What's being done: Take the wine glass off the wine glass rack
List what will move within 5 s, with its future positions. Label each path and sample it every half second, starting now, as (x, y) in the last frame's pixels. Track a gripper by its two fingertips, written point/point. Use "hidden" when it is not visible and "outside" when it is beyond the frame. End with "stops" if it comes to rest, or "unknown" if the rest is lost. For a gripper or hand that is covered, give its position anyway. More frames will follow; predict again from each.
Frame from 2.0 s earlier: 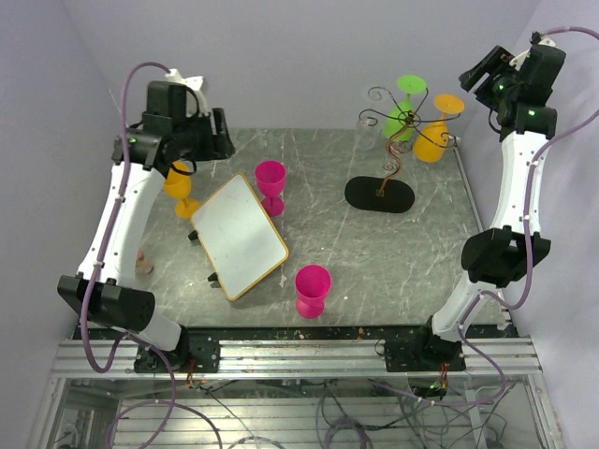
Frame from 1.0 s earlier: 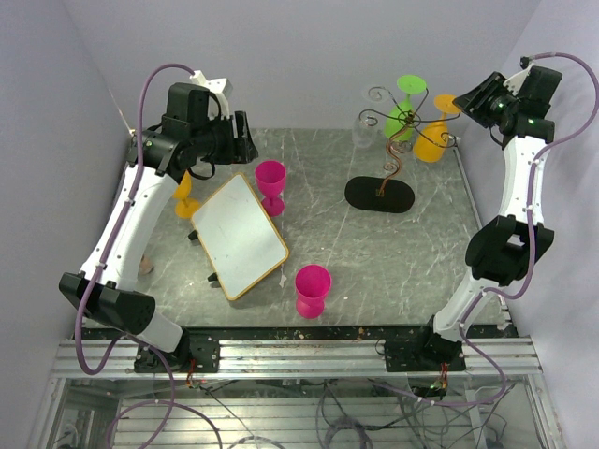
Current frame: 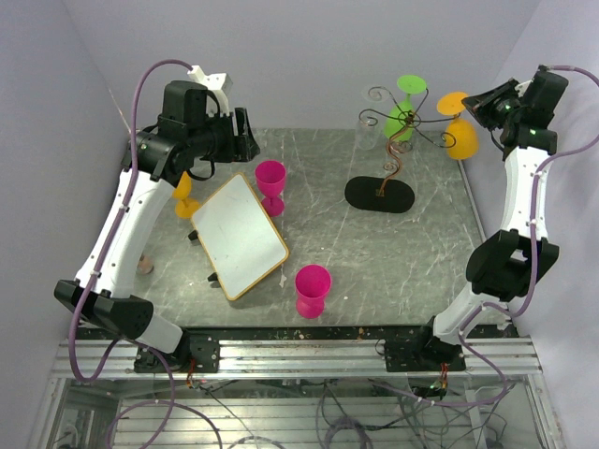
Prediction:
orange plastic wine glass: (458, 129) (447, 128) (431, 112) (459, 108) (485, 52) (357, 62) (330, 93) (318, 106) (307, 159) (297, 203) (291, 223)
robot's left gripper: (235, 150)/(259, 150) (234, 149)/(258, 149) (234, 149)/(259, 150) (233, 149)/(259, 150) (253, 145)/(276, 145) (295, 108)/(299, 106) (295, 111)/(288, 110) (290, 109)/(290, 109) (296, 149)/(296, 149) (310, 204)/(310, 204) (307, 221)/(307, 221)
robot's right gripper: (464, 101)/(465, 102) (458, 101)/(459, 102) (445, 86)/(445, 87) (463, 81)/(464, 82) (496, 59)/(496, 60) (429, 35)/(428, 36) (381, 66)/(380, 67) (379, 72)/(371, 81) (435, 69)/(461, 81) (433, 80)/(464, 76) (425, 91)/(454, 68)

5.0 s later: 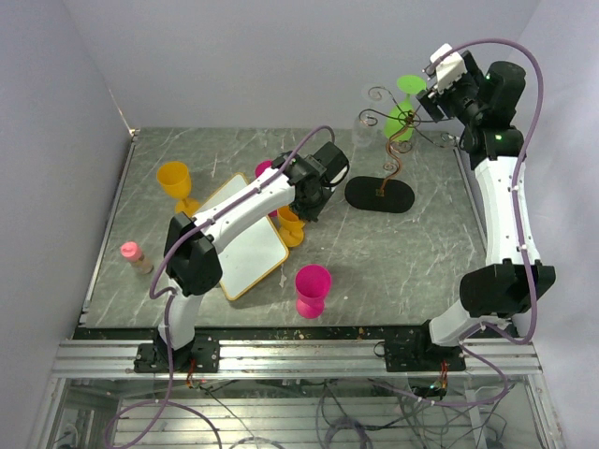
robot's left gripper: (306, 221)/(307, 221) (302, 210)/(315, 218) (295, 173)/(312, 179) (292, 161)/(308, 166) (290, 159)/(306, 163) (290, 159)/(305, 163) (292, 163)/(307, 167) (292, 165)/(307, 169) (289, 164)/(304, 168) (287, 163)/(305, 168) (282, 160)/(302, 167)
robot's right gripper: (427, 94)/(452, 72) (425, 98)/(437, 78) (417, 103)/(425, 85) (413, 96)/(421, 78) (405, 93)/(411, 77) (401, 89)/(411, 68) (428, 58)/(448, 48) (438, 58)/(456, 73) (416, 85)/(419, 100) (415, 85)/(418, 98) (419, 86)/(420, 93)

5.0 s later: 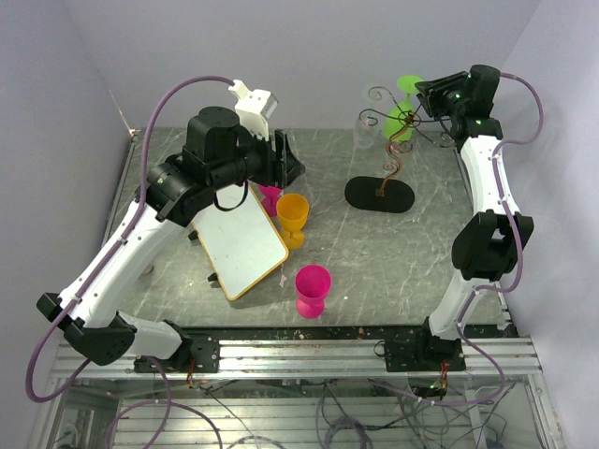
green plastic wine glass: (403, 111) (406, 107) (414, 110) (410, 109) (390, 96) (365, 65) (311, 71) (289, 71) (266, 84) (233, 103) (219, 144)
robot's left gripper: (283, 160)/(303, 167) (279, 158)/(300, 166) (279, 158)/(299, 165) (279, 158)/(299, 165) (277, 157)/(300, 165) (256, 135)/(277, 135) (252, 78)/(252, 70) (249, 93)/(248, 87) (243, 95)/(239, 89) (232, 97)/(232, 97) (215, 97)/(215, 97)
robot's right gripper: (418, 86)/(419, 94) (421, 86)/(421, 87) (432, 85)/(432, 86) (429, 91)/(428, 92) (410, 78)/(410, 79) (401, 32)/(400, 33) (352, 42)/(351, 43) (334, 57)/(333, 58) (317, 65)/(316, 66) (342, 70)/(338, 83) (420, 28)/(434, 43)

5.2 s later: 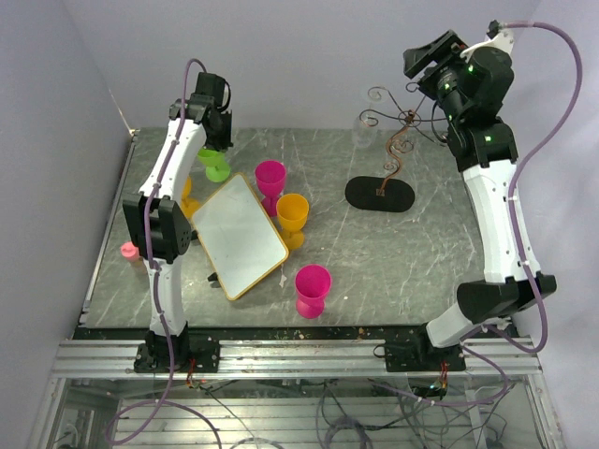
green plastic wine glass: (213, 161) (213, 168) (211, 173) (208, 169) stops
clear wine glass: (367, 123) (367, 123) (367, 123) (367, 123) (367, 123) (368, 123) (372, 119) (377, 114) (377, 113) (375, 116) (344, 98)
robot's left gripper: (225, 150)/(225, 150) (226, 168)/(226, 168) (220, 163)/(234, 165) (215, 133)/(235, 134) (216, 122)/(239, 124) (217, 120)/(241, 122) (216, 117)/(240, 119) (220, 115)/(245, 117) (219, 114)/(244, 117) (237, 119)/(259, 120) (257, 124)/(274, 118)
robot's right gripper: (408, 52)/(427, 67) (397, 68)/(407, 81) (389, 77)/(397, 88) (385, 86)/(392, 95) (382, 89)/(386, 95) (382, 89)/(385, 94) (383, 88)/(384, 89) (380, 84)/(380, 85) (395, 83)/(395, 84) (396, 87)/(396, 88) (353, 69)/(353, 70)

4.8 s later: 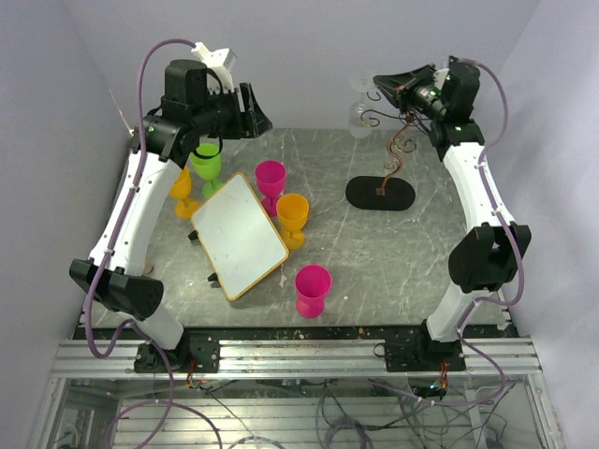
clear wine glass: (361, 109) (327, 87) (314, 82) (316, 101) (340, 175) hidden hidden hidden (343, 236) stops
robot's left gripper: (251, 125)/(272, 125) (263, 107)/(268, 97) (275, 101)/(272, 92) (281, 97)/(281, 97) (324, 163)/(324, 163) (355, 240)/(355, 240) (347, 244)/(352, 248) (337, 235)/(353, 245) (337, 220)/(355, 231) (279, 154)/(306, 165) (162, 149)/(195, 154)
robot's right gripper: (375, 79)/(375, 80) (352, 54)/(351, 55) (355, 50)/(354, 51) (364, 70)/(360, 74) (451, 101)/(465, 116) (486, 140)/(526, 155) (474, 153)/(518, 164) (471, 154)/(516, 164) (466, 154)/(511, 163) (454, 165)/(501, 165) (465, 167)/(514, 167)

